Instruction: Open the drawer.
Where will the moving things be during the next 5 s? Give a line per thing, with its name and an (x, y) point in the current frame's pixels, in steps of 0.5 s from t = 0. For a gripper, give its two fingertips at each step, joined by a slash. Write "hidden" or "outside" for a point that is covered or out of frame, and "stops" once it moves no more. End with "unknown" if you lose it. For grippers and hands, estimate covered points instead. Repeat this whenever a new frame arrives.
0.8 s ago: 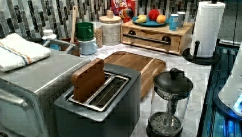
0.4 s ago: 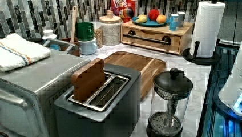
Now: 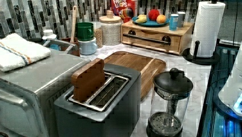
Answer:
black robot gripper: outside outside outside (133, 18)/(143, 12) (133, 20)/(143, 13) (132, 25)/(140, 18) (134, 33)/(143, 26) (136, 41)/(145, 34) (137, 46)/(147, 39) (138, 47)/(148, 40) (135, 49)/(146, 42)

